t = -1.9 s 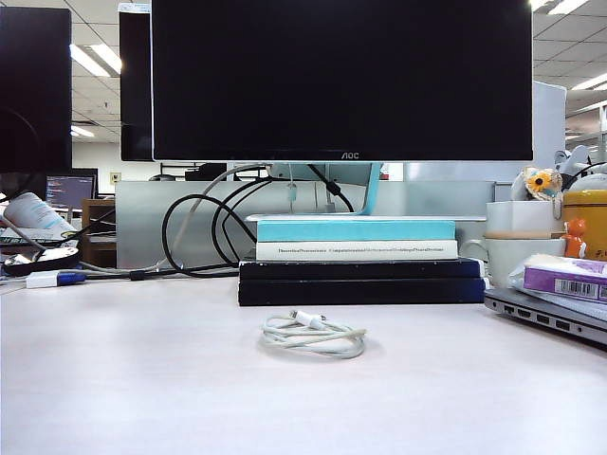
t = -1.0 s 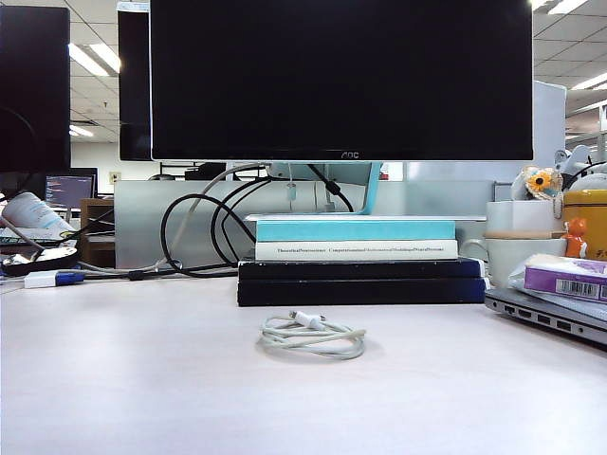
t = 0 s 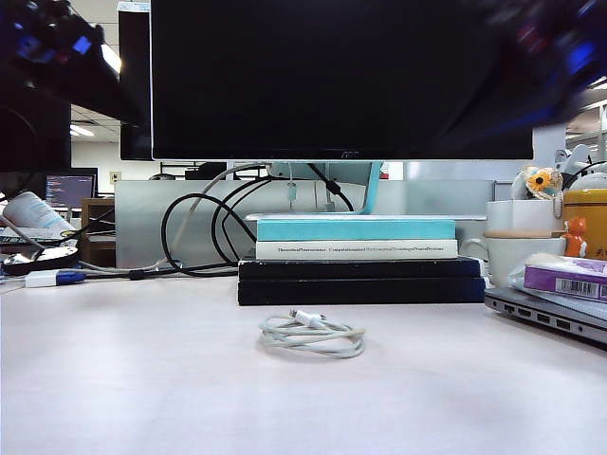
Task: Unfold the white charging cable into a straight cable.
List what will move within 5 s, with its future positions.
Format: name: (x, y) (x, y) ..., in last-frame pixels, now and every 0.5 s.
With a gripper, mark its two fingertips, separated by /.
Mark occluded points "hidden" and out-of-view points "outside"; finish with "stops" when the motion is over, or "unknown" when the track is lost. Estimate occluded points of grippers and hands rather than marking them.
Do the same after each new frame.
white charging cable: (313, 335) (313, 335) (313, 335) (313, 335) (313, 335) (316, 327) (335, 199) (369, 74) (279, 35) (252, 25) (304, 17)
left gripper: (145, 123)/(142, 119) (152, 174)/(153, 170) (162, 208)/(167, 202) (167, 200)/(173, 193) (168, 199)/(173, 192) (169, 196)/(175, 189) (175, 189)/(180, 182) (195, 128)/(220, 125) (222, 82)/(265, 75) (217, 29)/(261, 25) (207, 0)/(247, 0)
right gripper: (432, 144)/(439, 150) (368, 207)/(380, 216) (317, 269)/(332, 278) (293, 297)/(310, 301) (279, 325)/(297, 319) (283, 342)/(293, 331) (301, 190)/(315, 184) (340, 17)/(353, 16) outside outside outside

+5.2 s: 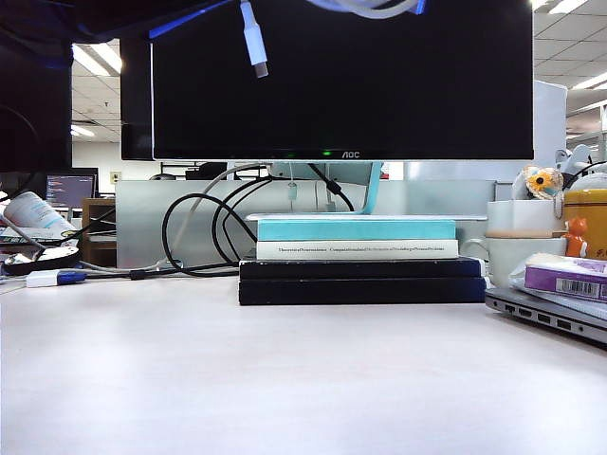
white charging cable: (327, 9) (314, 26) (351, 39) (353, 54) (340, 49) (327, 59) (320, 54) (313, 51) (304, 65) (318, 63) (315, 62)
left gripper: (209, 0)/(249, 0) (224, 18)/(250, 16) (247, 45)/(258, 41) (241, 81)/(247, 73) (231, 45)/(237, 36) outside outside outside outside outside (285, 25)/(317, 55)

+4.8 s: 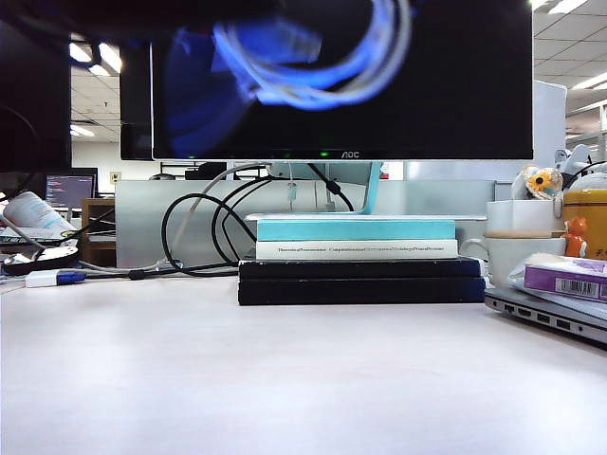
white charging cable: (313, 62) (330, 78) (367, 129) (337, 91) (314, 53) (308, 38) (289, 202) (250, 289) (241, 290) (184, 318) (174, 319)
left gripper: (281, 5)/(318, 47) (280, 53)/(320, 48) (251, 75)/(332, 3) (231, 52)/(263, 1) (217, 42)/(221, 0) (220, 29)/(226, 8) (219, 26)/(224, 17) (219, 23)/(224, 16) (193, 52)/(198, 45) (121, 114)/(126, 107) (111, 66)/(115, 60)
right gripper: outside outside (342, 102)/(354, 102) (312, 67)/(322, 67) (288, 34)/(298, 35) (280, 19)/(291, 20) (285, 4)/(299, 11) (293, 7)/(311, 18) (320, 33)/(338, 53) (286, 126)/(313, 140) (260, 257)/(284, 266)

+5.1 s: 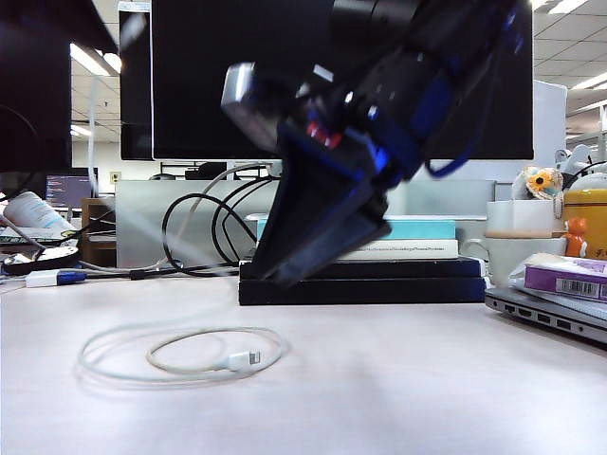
white charging cable: (175, 318) (177, 313) (177, 313) (172, 312) (168, 297) (185, 262) (223, 240) (247, 261) (289, 284) (307, 302) (312, 325)
left gripper: (113, 54)/(118, 48) (113, 40)/(118, 33) (115, 35)/(119, 29) (114, 35)/(119, 29) (90, 45)/(95, 38) (33, 67)/(39, 60) (13, 89)/(19, 83) (2, 115)/(3, 109) outside outside outside
right gripper: (257, 275)/(281, 282) (232, 284)/(249, 293) (215, 330)/(232, 337) (211, 357)/(226, 363) (230, 318)/(239, 322) (288, 236)/(296, 240) (382, 140)/(390, 142) (497, 136)/(503, 138) (574, 139)/(582, 140) (605, 156)/(605, 157) outside

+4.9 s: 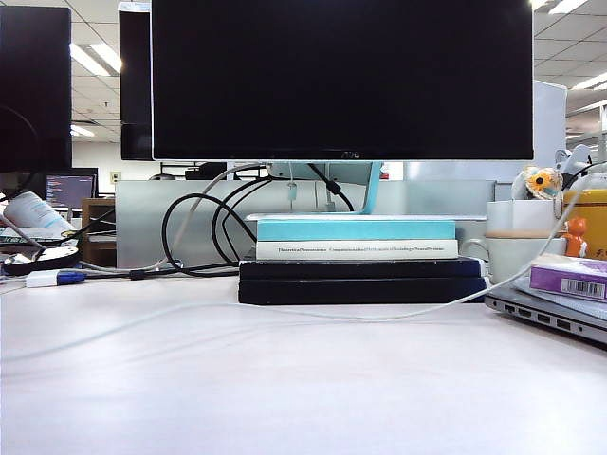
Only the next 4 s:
white charging cable: (318, 313) (294, 366) (262, 368) stops

